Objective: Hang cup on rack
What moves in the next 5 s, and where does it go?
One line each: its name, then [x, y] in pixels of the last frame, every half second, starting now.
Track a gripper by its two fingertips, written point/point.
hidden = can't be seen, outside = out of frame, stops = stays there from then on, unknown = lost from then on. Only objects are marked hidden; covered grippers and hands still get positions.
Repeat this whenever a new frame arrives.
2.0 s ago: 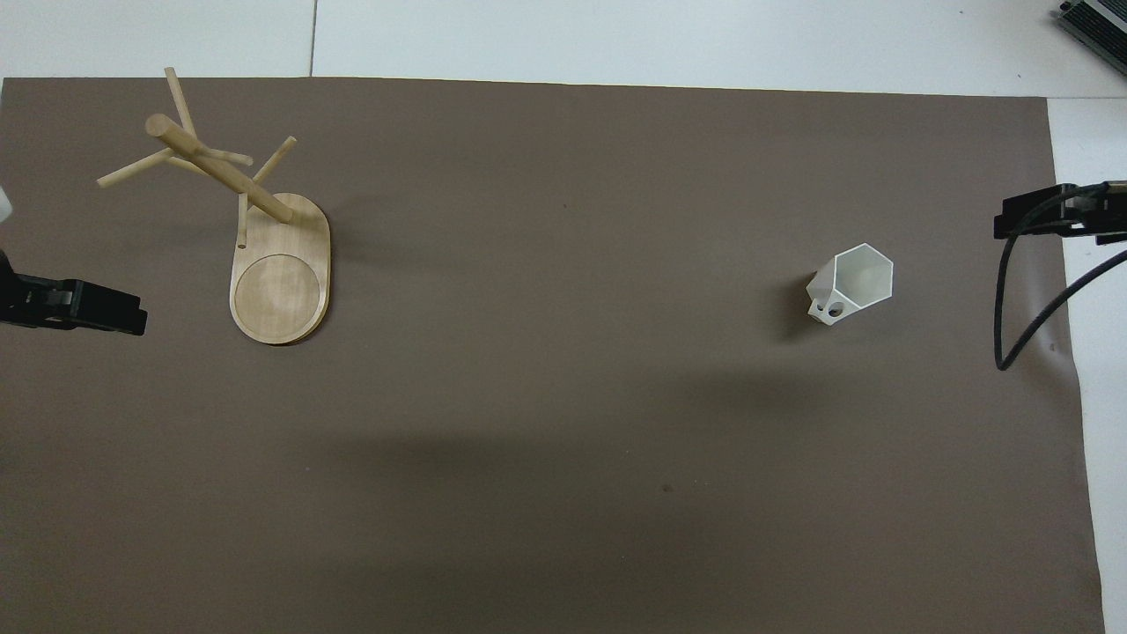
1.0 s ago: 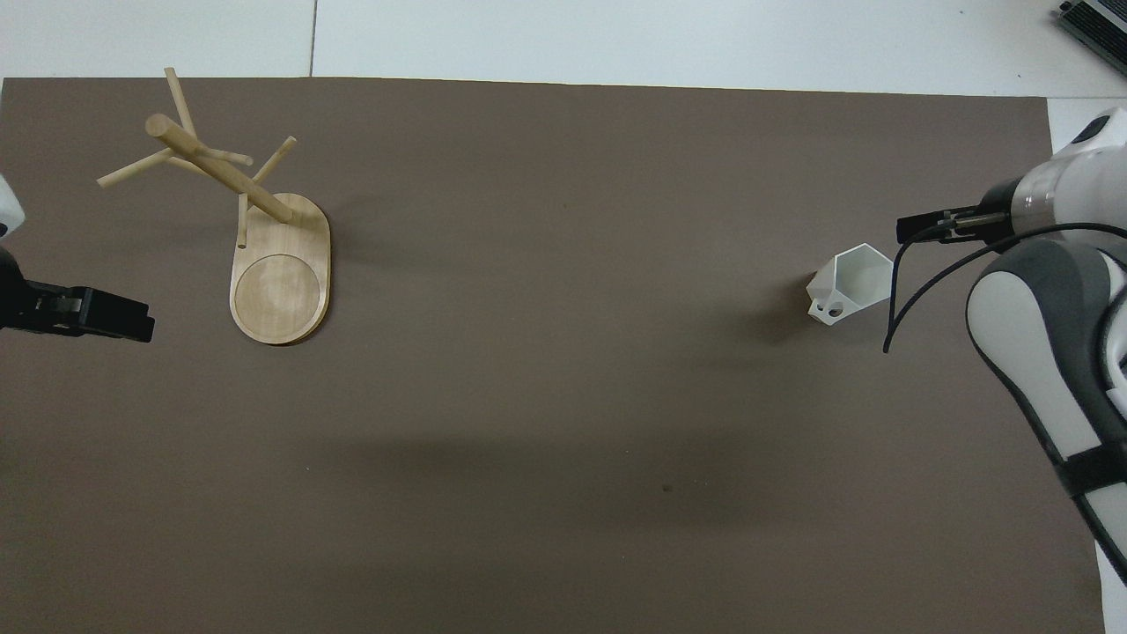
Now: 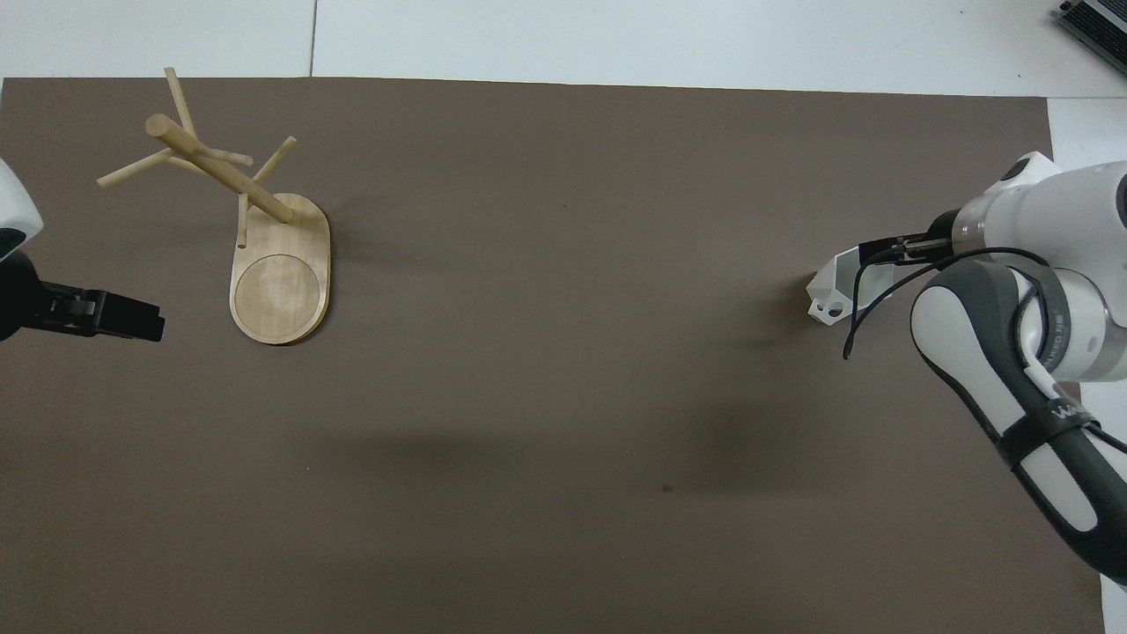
white faceted cup: [851, 284] [851, 284] [851, 284] [851, 284] [854, 285] [860, 276] [835, 261] [700, 254] [504, 261] [464, 285] [444, 274]
robot's left gripper: [152, 328]/[53, 318] [154, 330]/[56, 320] [163, 331]/[65, 319] [167, 332]/[69, 320] [174, 332]/[78, 319] [173, 327]/[76, 314] [179, 311]/[86, 282] [251, 319]/[178, 262] [312, 345]/[257, 269] [319, 371]/[277, 283] [355, 389]/[317, 295]
robot's right gripper: [928, 251]/[863, 256] [940, 237]/[874, 241] [927, 258]/[862, 262] [919, 269]/[859, 272] [892, 271]/[877, 272] [890, 270]/[886, 270] [886, 241]/[882, 240] [753, 244]/[751, 242] [549, 270]/[545, 267] [520, 286]/[516, 284] [501, 279]/[497, 276]

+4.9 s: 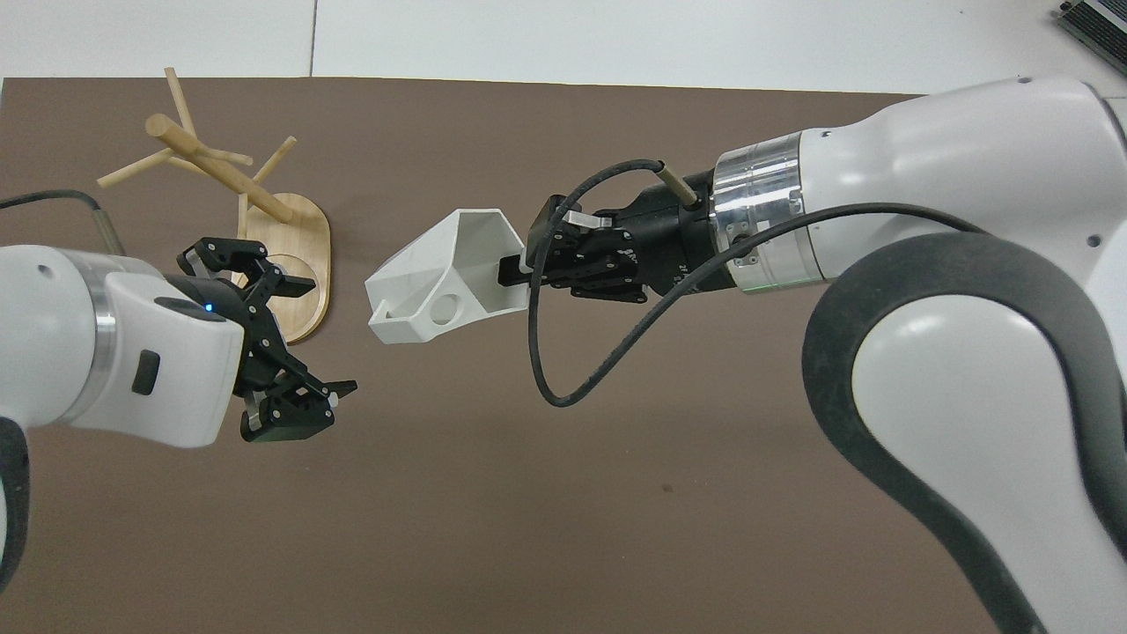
white faceted cup: [449, 276] [428, 268] [425, 252] stops
robot's left gripper: [343, 383]/[305, 290] [371, 387]/[332, 290] [402, 368]/[355, 273] [404, 343]/[352, 250] [380, 315]/[321, 223] [374, 296]/[319, 201] [391, 300]/[345, 203] [387, 293]/[338, 200] [400, 295]/[352, 201] [405, 298]/[361, 201] [403, 284]/[371, 208]
robot's right gripper: [509, 276]/[505, 274] [498, 272]/[494, 269] [490, 261]/[486, 258] stops

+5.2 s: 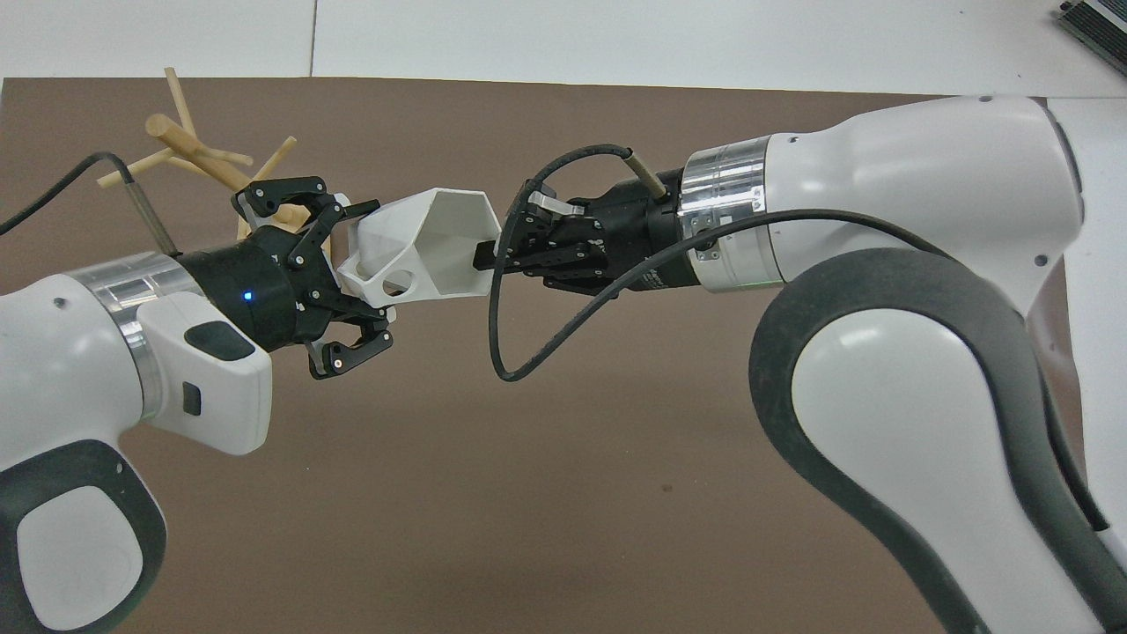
white faceted cup: [421, 248] [416, 220] [401, 214] [360, 207] [332, 232] [319, 236] [328, 218] [324, 196] [308, 184] [280, 170] [265, 169]
robot's left gripper: [403, 284]/[370, 208] [394, 275]/[357, 206] [384, 277]/[343, 211] [345, 271]/[296, 216] [331, 299]/[275, 266] [326, 290]/[272, 275] [344, 265]/[296, 260] [338, 234]/[293, 238] [339, 226]/[297, 235] [308, 207]/[271, 225] [297, 204]/[264, 225]
robot's right gripper: [483, 261]/[480, 259] [497, 270]/[467, 248] [515, 276]/[461, 235] [631, 234]/[566, 195] [948, 190]/[876, 185] [1095, 222]/[992, 223] [1078, 243]/[978, 243] [1064, 268]/[968, 266] stops

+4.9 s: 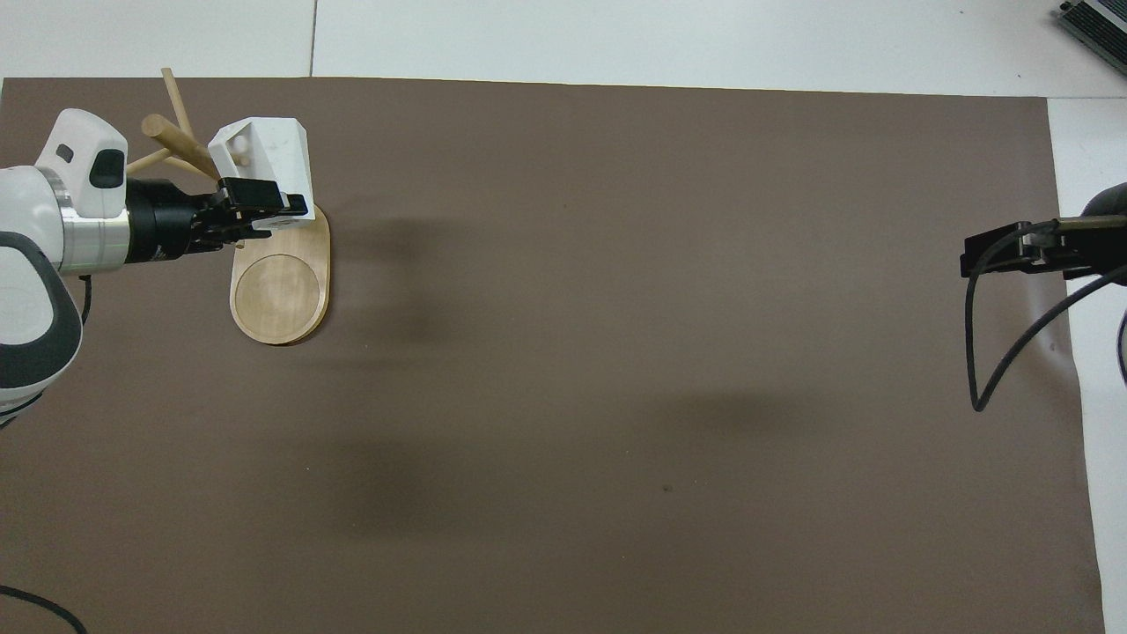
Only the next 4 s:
robot's left gripper: [298, 204]/[265, 225] [286, 213]/[255, 236] [282, 218]/[249, 241] [231, 256]/[169, 271] [155, 295]/[68, 297] [109, 285]/[11, 283] [101, 289]/[1, 285] [106, 301]/[1, 292] [112, 314]/[7, 303]
robot's right gripper: [1064, 268]/[968, 266] [1064, 268]/[967, 266] [1064, 268]/[967, 266] [1064, 268]/[967, 266] [1066, 268]/[969, 266] [1070, 254]/[973, 246] [1071, 247]/[975, 237] [1074, 245]/[977, 239] [1081, 248]/[984, 240]

